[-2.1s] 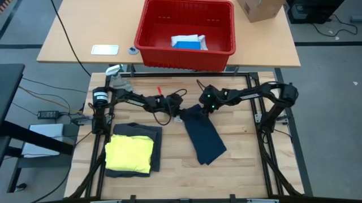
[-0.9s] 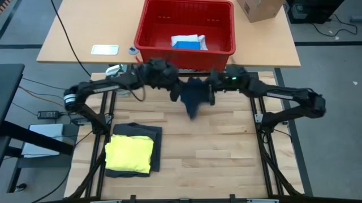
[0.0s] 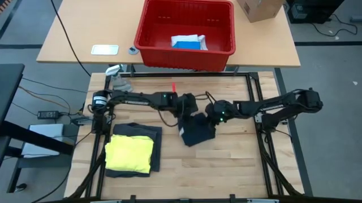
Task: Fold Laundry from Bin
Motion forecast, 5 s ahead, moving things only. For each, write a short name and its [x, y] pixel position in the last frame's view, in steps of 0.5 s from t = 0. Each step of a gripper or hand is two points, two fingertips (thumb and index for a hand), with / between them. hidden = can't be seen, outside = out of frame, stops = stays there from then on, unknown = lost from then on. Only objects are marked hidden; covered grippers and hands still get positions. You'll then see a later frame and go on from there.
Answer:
navy garment: [197, 129] [195, 125] [194, 124] [194, 124] [212, 138] [235, 155] [242, 161] stops
bright blue garment: [187, 48] [187, 48] [187, 48] [187, 48] [187, 48] [187, 48] [187, 48] [187, 48] [186, 52] [186, 59] [185, 60]
white garment: [189, 46] [189, 46] [189, 46] [189, 46] [189, 46] [189, 46] [189, 46] [189, 46] [188, 49] [185, 54] [185, 57]
red plastic bin: [185, 33] [185, 33] [185, 33] [185, 33] [185, 33] [185, 33] [185, 33] [185, 33] [184, 36] [182, 42] [183, 45]
hand on the left: outside outside outside outside outside outside outside [151, 183]/[141, 178] [150, 190]/[141, 185] [145, 198]/[137, 193] [146, 192]/[138, 186]
robot's left gripper: [193, 124]/[194, 125] [191, 117]/[191, 119] [184, 106]/[188, 112] [179, 107]/[183, 113] [173, 98]/[177, 103] [174, 101]/[178, 105] [175, 86]/[179, 90] [160, 33]/[166, 35] [163, 49]/[167, 53] [160, 66]/[163, 69] [161, 55]/[165, 58]
robot's right gripper: [200, 124]/[200, 124] [200, 121]/[203, 119] [199, 118]/[202, 115] [194, 118]/[196, 114] [204, 136]/[205, 134] [239, 155]/[239, 153] [236, 153]/[237, 149] [214, 109]/[217, 105] [200, 51]/[203, 48] [198, 45]/[202, 43] [196, 66]/[199, 64]

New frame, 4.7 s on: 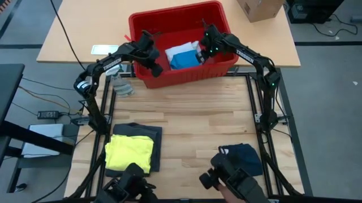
bright blue garment: [186, 60] [185, 60] [184, 60] [184, 61] [187, 52] [191, 49] [199, 78] [206, 110] [199, 121] stops
hand on the left: [141, 198]/[134, 193] [149, 188]/[140, 182] [156, 182]/[147, 176] [161, 183]/[152, 177] [156, 182]/[147, 176] [150, 194]/[142, 188] outside outside outside outside outside
hand on the right: [218, 186]/[226, 180] [213, 175]/[223, 171] [212, 169]/[221, 164] [212, 173]/[222, 168] [218, 170]/[226, 166] outside outside outside outside outside outside
robot's left gripper: [157, 67]/[160, 70] [164, 48]/[167, 52] [166, 46]/[170, 50] [171, 59]/[175, 63] [170, 53]/[173, 56] [165, 36]/[168, 40] [176, 45]/[179, 50] [182, 83]/[186, 86] [173, 100]/[178, 103] [174, 116]/[176, 121] [183, 120]/[183, 126]
robot's right gripper: [201, 56]/[205, 54] [194, 55]/[197, 53] [192, 48]/[195, 45] [193, 62]/[195, 59] [194, 58]/[194, 58] [201, 38]/[201, 38] [204, 70]/[204, 70] [208, 106]/[208, 106] [201, 114]/[201, 114] [201, 110]/[203, 106] [204, 121]/[206, 117]

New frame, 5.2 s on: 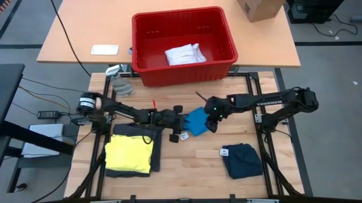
bright blue garment: [196, 121] [197, 120] [196, 118] [186, 116] [179, 103] [175, 108] [172, 109] [174, 104] [180, 104] [188, 108] [196, 112]
robot's left gripper: [190, 123]/[189, 129] [198, 125]/[196, 133] [196, 127]/[195, 130] [191, 113]/[191, 114] [184, 98]/[184, 98] [177, 93]/[177, 94] [175, 97]/[175, 98] [175, 94]/[175, 95] [190, 79]/[190, 80] [188, 133]/[188, 133] [190, 108]/[191, 109]
robot's right gripper: [205, 124]/[207, 120] [209, 132]/[211, 127] [211, 130]/[213, 125] [206, 120]/[208, 115] [206, 114]/[207, 107] [192, 113]/[194, 102] [187, 104]/[190, 90] [187, 104]/[187, 98] [202, 86]/[203, 85] [207, 133]/[207, 132] [208, 112]/[209, 111]

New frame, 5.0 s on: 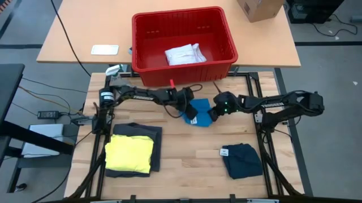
bright blue garment: [196, 112] [190, 105] [185, 103] [186, 111] [188, 123] [185, 127] [191, 129] [203, 130] [219, 135] [246, 155] [258, 166]
robot's left gripper: [190, 108]/[191, 109] [188, 103]/[189, 103] [180, 100]/[182, 100] [164, 102]/[171, 106] [174, 109]/[180, 115] [180, 117]/[185, 122] [175, 121]/[180, 127] [177, 113]/[182, 120] [179, 96]/[184, 102] [183, 95]/[188, 101] [183, 96]/[188, 101]
robot's right gripper: [208, 112]/[209, 111] [204, 116]/[208, 109] [191, 110]/[193, 101] [184, 113]/[188, 107] [191, 112]/[196, 107] [195, 118]/[199, 113] [186, 129]/[189, 125] [191, 125]/[191, 125] [217, 129]/[217, 128] [255, 150]/[254, 150] [263, 169]/[262, 168]

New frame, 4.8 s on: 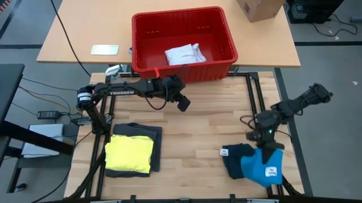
navy garment: [242, 161] [242, 161] [241, 160] [240, 160] [239, 158] [237, 153] [236, 148] [235, 143] [232, 142] stops
bright blue garment: [262, 167] [252, 164] [258, 169] [247, 171] [241, 164] [237, 157] [237, 150] [236, 146] [233, 145] stops
robot's left gripper: [183, 96]/[188, 101] [182, 93]/[188, 98] [180, 95]/[186, 100] [180, 98]/[186, 103] [180, 98]/[186, 103] [180, 99]/[186, 105] [181, 99]/[186, 104] [183, 95]/[188, 102] [174, 72]/[179, 78] [168, 69]/[174, 73] [167, 77]/[171, 81]
robot's right gripper: [264, 164]/[263, 163] [252, 164]/[251, 163] [257, 165]/[256, 164] [253, 178]/[252, 177] [243, 161]/[242, 160] [238, 151]/[238, 148] [239, 134]/[241, 128] [232, 139]/[234, 134] [221, 136]/[223, 132] [202, 106]/[204, 100] [196, 61]/[200, 57]

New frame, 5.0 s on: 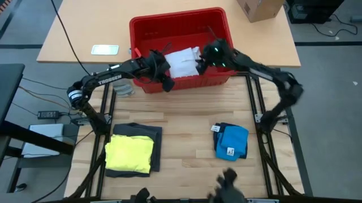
navy garment: [231, 140] [231, 140] [231, 140] [231, 140] [231, 140] [231, 140] [231, 140] [231, 142] [232, 143] [236, 149] [236, 149]
bright blue garment: [232, 143] [232, 143] [232, 143] [232, 143] [232, 143] [232, 143] [232, 143] [233, 145] [233, 147] [239, 153] [239, 153]
white garment: [184, 63] [185, 61] [184, 58] [183, 51] [184, 63] [188, 91] [191, 119] [192, 122] [191, 119] stops
red plastic bin: [182, 50] [183, 49] [183, 46] [182, 41] [180, 37] [179, 35] [178, 32] stops
robot's left gripper: [167, 77]/[171, 81] [166, 73]/[170, 78] [167, 63]/[170, 67] [165, 60]/[168, 64] [159, 45]/[164, 49] [156, 36]/[161, 40] [169, 65]/[173, 69] [167, 78]/[171, 83] [174, 101]/[175, 107] [184, 104]/[184, 110] [183, 103]/[184, 109]
robot's right gripper: [196, 61]/[200, 57] [189, 54]/[195, 50] [188, 62]/[196, 59] [187, 60]/[188, 60] [194, 19]/[195, 18] [203, 64]/[203, 62] [195, 118]/[195, 116] [204, 112]/[208, 105] [221, 140]/[226, 135] [218, 140]/[223, 136] [210, 117]/[216, 115]

